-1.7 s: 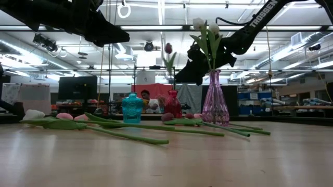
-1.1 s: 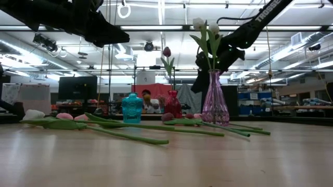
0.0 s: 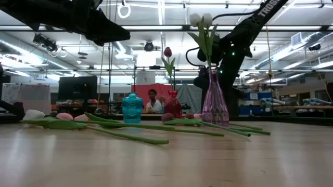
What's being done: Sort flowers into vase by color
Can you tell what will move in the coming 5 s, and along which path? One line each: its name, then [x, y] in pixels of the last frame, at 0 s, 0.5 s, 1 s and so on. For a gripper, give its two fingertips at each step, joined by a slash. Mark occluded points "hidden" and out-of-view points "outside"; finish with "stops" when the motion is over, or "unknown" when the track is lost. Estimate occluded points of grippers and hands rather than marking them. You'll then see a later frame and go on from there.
pink tulip: [224, 122] [224, 122] [224, 122] [229, 122] [237, 122] [246, 122] [255, 123] [256, 120] [258, 111] [266, 106] [231, 66]
robot's left gripper: [130, 37]/[130, 35] [130, 38]/[129, 35] [130, 40]/[129, 37] [129, 40]/[129, 37] [130, 39]/[129, 36] [129, 40]/[129, 37] [128, 45]/[127, 41] [128, 45]/[127, 41] [128, 45]/[127, 42] [128, 45]/[127, 42] [129, 42]/[128, 38]
robot's right gripper: [207, 113]/[214, 114] [211, 115]/[218, 115] [190, 110]/[195, 112] [217, 123]/[223, 122] [238, 116]/[244, 115] [242, 116]/[249, 114] [249, 127]/[256, 125] [250, 125]/[250, 125] [252, 111]/[252, 110] [261, 106]/[261, 106] [232, 71]/[233, 71]

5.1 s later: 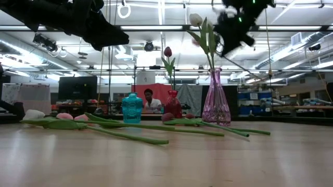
pink tulip: [222, 56] [177, 16] [149, 16] [131, 21] [125, 29] [118, 33] [118, 39] [121, 42] [123, 46] [121, 64] [121, 65]
robot's left gripper: [129, 42]/[128, 38] [113, 7]/[109, 0] [109, 19]/[105, 12] [110, 19]/[105, 13] [110, 22]/[107, 16] [111, 25]/[108, 19] [110, 27]/[107, 22] [110, 28]/[108, 23] [110, 29]/[108, 24] [110, 29]/[108, 24] [110, 32]/[107, 27]
robot's right gripper: [219, 56]/[220, 56] [175, 19]/[175, 19] [135, 7]/[135, 7] [133, 16]/[133, 16] [122, 29]/[122, 30] [116, 30]/[116, 30] [118, 38]/[118, 38] [122, 37]/[122, 37] [123, 43]/[123, 43] [123, 49]/[123, 51] [129, 47]/[130, 50]

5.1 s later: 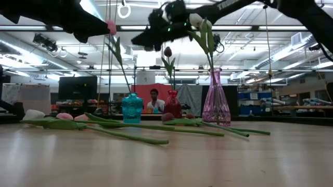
dark red tulip with dark green stem: [198, 124] [198, 124] [198, 124] [198, 124] [198, 124] [198, 124] [198, 124] [198, 124] [194, 124] [187, 125] [186, 125]
dark red tulip with light green stem: [221, 125] [221, 125] [221, 125] [221, 125] [221, 125] [221, 125] [221, 125] [221, 125] [213, 125] [201, 125] [202, 125]
robot's left gripper: [110, 32]/[107, 27] [108, 37]/[105, 33] [109, 36]/[106, 32] [110, 41]/[107, 37] [107, 32]/[101, 26] [110, 36]/[106, 30] [109, 46]/[108, 42] [110, 44]/[109, 40] [110, 45]/[108, 41] [109, 47]/[108, 43] [107, 47]/[103, 41]
robot's right gripper: [132, 38]/[133, 41] outside outside outside outside/[161, 5] [140, 11]/[147, 20] [134, 62]/[143, 66] [212, 115]/[221, 115] [219, 133]/[224, 132] [218, 112]/[218, 112] [198, 56]/[198, 56]

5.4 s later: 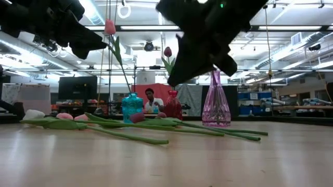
dark red tulip with dark green stem: [185, 125] [185, 125] [185, 125] [185, 125] [186, 125] [186, 113] [173, 43] [158, 9] [157, 7] [154, 13] [150, 22]
dark red tulip with light green stem: [203, 125] [203, 125] [203, 125] [202, 125] [197, 124] [192, 110] [178, 41] [161, 9] [159, 7] [156, 13] [153, 21]
robot's left gripper: [106, 46]/[101, 41] [106, 47]/[101, 42] [106, 46]/[101, 41] [106, 46]/[101, 41] [105, 47]/[101, 42] [105, 48]/[101, 43] [108, 41]/[103, 34] [126, 21]/[118, 10] [158, 20]/[155, 11] [165, 9]/[162, 1] [163, 5]/[162, 4]
robot's right gripper: [171, 84]/[173, 84] [181, 98]/[189, 99] [174, 108]/[184, 110] [179, 118]/[186, 119] [178, 128]/[184, 128] [179, 119]/[180, 119] [165, 34]/[165, 35] [148, 2]/[149, 2] outside outside outside

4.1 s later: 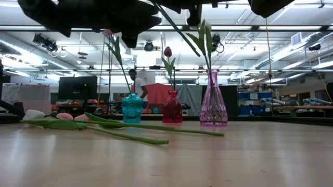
dark red tulip with dark green stem: [157, 6] [153, 15] [150, 23] [147, 30] [145, 34] [147, 31] [149, 34] [149, 34] [147, 41] [143, 45] [134, 38]
dark red tulip with light green stem: [159, 6] [156, 14] [153, 22] [150, 29] [149, 32] [150, 30] [152, 31] [152, 30] [158, 21] [179, 5] [189, 5]
robot's left gripper: [162, 20]/[159, 11] [165, 8]/[163, 1] [162, 12]/[162, 11] [150, 43]/[150, 43] [151, 42]/[150, 42] [151, 42]/[151, 41] [155, 40]/[155, 39] [156, 39]/[155, 39] [153, 44]/[151, 42] [148, 49]/[147, 48] [134, 27]/[133, 27]
robot's right gripper: outside outside outside [149, 17]/[155, 25] [144, 24]/[149, 32] [152, 19]/[157, 28] [148, 19]/[152, 26] [148, 24]/[148, 24] [155, 11]/[155, 11] outside outside

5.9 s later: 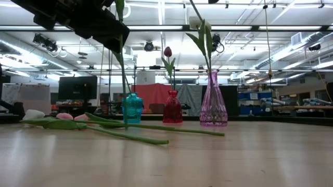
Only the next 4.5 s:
dark red tulip with dark green stem: [121, 42] [110, 51] [103, 57] [100, 61] [101, 62] [101, 62] [109, 62] [128, 52] [159, 34] [173, 39]
dark red tulip with light green stem: [195, 7] [211, 28] [209, 93] [208, 124] [208, 124] [208, 124] [208, 124] [193, 121] [187, 121] [187, 121]
white tulip: [107, 124] [107, 124] [107, 124] [108, 124] [108, 124] [108, 124] [105, 123] [93, 122] [91, 122] [91, 122]
robot's left gripper: [125, 31]/[124, 31] [107, 48]/[106, 47] [94, 62]/[93, 62] [100, 66]/[99, 66] [101, 68]/[100, 68] [101, 68]/[100, 67] [108, 69]/[108, 69] [133, 59]/[133, 59] [166, 38]/[166, 38] [175, 45]/[176, 45]
robot's right gripper: outside outside outside outside outside outside [169, 20]/[170, 20] [188, 49]/[188, 50] [207, 58]/[207, 59] [231, 79]/[231, 79]

